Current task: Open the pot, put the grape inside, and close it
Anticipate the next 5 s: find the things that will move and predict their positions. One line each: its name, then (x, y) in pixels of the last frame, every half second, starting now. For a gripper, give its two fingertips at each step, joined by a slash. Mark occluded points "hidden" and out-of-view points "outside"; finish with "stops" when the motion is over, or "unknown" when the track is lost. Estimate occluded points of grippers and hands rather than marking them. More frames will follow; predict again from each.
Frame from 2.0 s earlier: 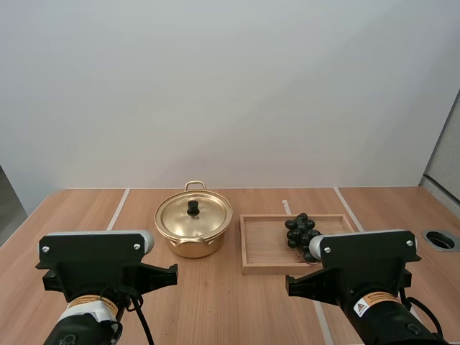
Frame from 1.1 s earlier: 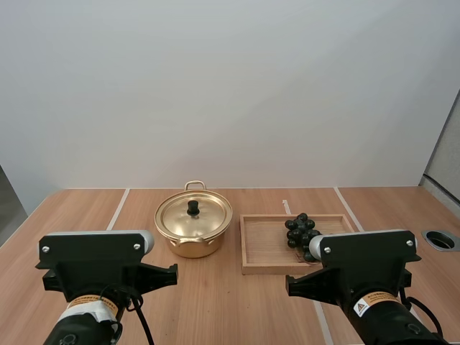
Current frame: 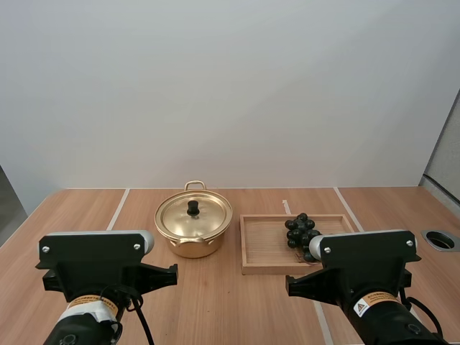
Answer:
robot's left gripper: (131, 246)/(131, 246) (131, 246)/(131, 246) (111, 183)/(111, 183) (91, 107)/(91, 107) (148, 151)/(148, 151) (168, 149)/(168, 149) (157, 124)/(170, 133) (154, 136)/(182, 159) (182, 172)/(205, 191) (185, 192)/(207, 208) (187, 196)/(209, 210)
robot's right gripper: (327, 255)/(327, 255) (325, 255)/(325, 255) (340, 187)/(340, 187) (335, 130)/(335, 130) (321, 139)/(321, 139) (319, 140)/(319, 140) (317, 136)/(324, 134) (304, 152)/(342, 139) (301, 162)/(338, 150) stops

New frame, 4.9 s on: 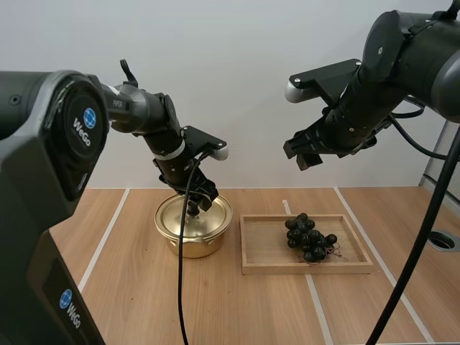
gold pot lid with black knob: (193, 214) (193, 214) (193, 215) (193, 187) (186, 117) (182, 91) (179, 80) (178, 76) (178, 79) stops
bunch of dark grapes: (309, 238) (309, 238) (309, 238) (309, 238) (309, 238) (310, 239) (310, 240) (309, 237) (307, 232) (309, 229) (307, 227)
robot's left gripper: (187, 193)/(209, 208) (187, 200)/(209, 214) (193, 205)/(202, 210) (193, 183)/(202, 188) (183, 98)/(194, 105) (174, 64)/(186, 72) (172, 60)/(185, 68) (172, 61)/(185, 69) (172, 62)/(185, 71) stops
robot's right gripper: (301, 163)/(338, 152) (301, 163)/(338, 152) (301, 163)/(338, 152) (299, 179)/(334, 168) (296, 206)/(328, 197) (296, 228)/(327, 220) (298, 252)/(327, 243) (297, 255)/(326, 245) (294, 243)/(322, 233) (299, 242)/(318, 235) (300, 239)/(317, 233)

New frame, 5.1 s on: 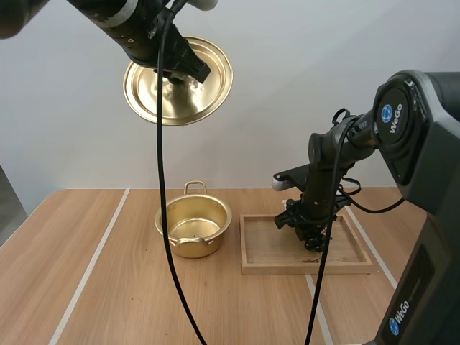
gold pot lid with black knob: (178, 80) (178, 62) (169, 40) (161, 18) (153, 0) (147, 0) stops
bunch of dark grapes: (307, 226) (306, 203) (272, 202) (238, 201) (209, 201) (198, 202) (199, 203) (200, 208) (199, 218) (195, 223) (191, 225)
robot's left gripper: (172, 64)/(185, 72) (170, 42)/(184, 51) outside outside outside outside stops
robot's right gripper: (300, 235)/(316, 230) (304, 211)/(321, 205) (264, 175)/(279, 169) (214, 193)/(228, 185) (212, 207)/(225, 200) (199, 208)/(211, 200) (204, 215)/(215, 207) (202, 218)/(213, 211) (199, 230)/(210, 222) (192, 238)/(203, 230) (189, 243)/(200, 235)

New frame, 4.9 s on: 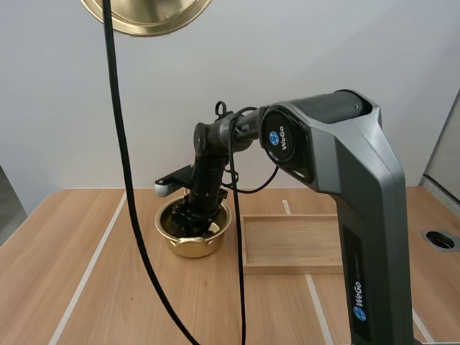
gold pot lid with black knob: (147, 0) (147, 0) (147, 0) (147, 0) (147, 0) (145, 0) (134, 0) (159, 0) (179, 49) (188, 123) (189, 169)
robot's left gripper: outside outside outside outside outside outside outside outside (169, 22)/(185, 31) (183, 110)/(196, 116) (184, 163)/(195, 168)
robot's right gripper: (189, 242)/(200, 234) (189, 244)/(200, 236) (183, 245)/(205, 231) (182, 231)/(204, 216) (182, 220)/(204, 204) (180, 204)/(203, 188) (204, 174)/(228, 160) (273, 133)/(293, 127) (315, 127)/(315, 127) (318, 120)/(318, 120) (321, 116)/(321, 116)

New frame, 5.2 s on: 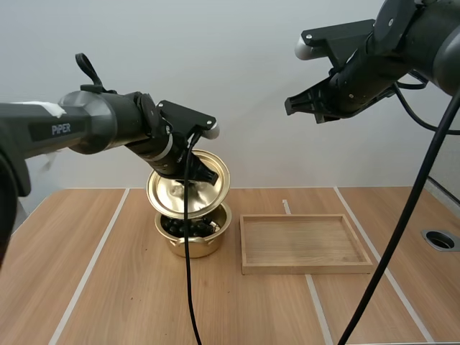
gold pot lid with black knob: (188, 184) (189, 198) (190, 205) (190, 206) (192, 208) (193, 211) stops
robot's left gripper: (186, 173)/(196, 178) (187, 188)/(198, 192) (189, 195)/(198, 199) (189, 196)/(198, 201) (190, 199)/(199, 204) (192, 202)/(201, 206) (191, 202)/(201, 207) (183, 197)/(209, 209) (184, 157)/(211, 168) (186, 109)/(189, 110) (177, 86)/(177, 86)
robot's right gripper: (321, 116)/(321, 116) (321, 116)/(321, 116) (320, 115)/(320, 115) (318, 115)/(318, 115) (316, 115)/(316, 115) (316, 114)/(317, 114) (316, 114)/(317, 114) (316, 115)/(316, 115) (316, 115)/(316, 115) (316, 115)/(316, 115) (300, 108)/(300, 108)

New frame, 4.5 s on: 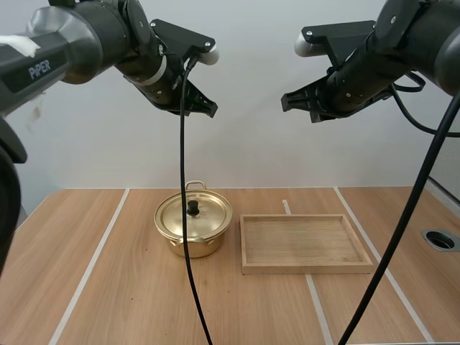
robot's left gripper: (186, 109)/(189, 110) (177, 86)/(177, 86) (113, 64)/(113, 64) (82, 118)/(82, 118) (88, 180)/(88, 180) (121, 214)/(121, 214) (129, 238)/(129, 238) (129, 238)/(129, 238) (133, 236)/(133, 236) (138, 244)/(138, 244) (131, 245)/(131, 245)
robot's right gripper: (316, 115)/(316, 115) (300, 108)/(300, 108) (310, 124)/(310, 124) (330, 137)/(330, 137) (338, 175)/(338, 175) (335, 214)/(335, 214) (331, 242)/(331, 242) (333, 243)/(333, 243) (334, 243)/(334, 243) (335, 242)/(335, 242) (336, 255)/(336, 255)

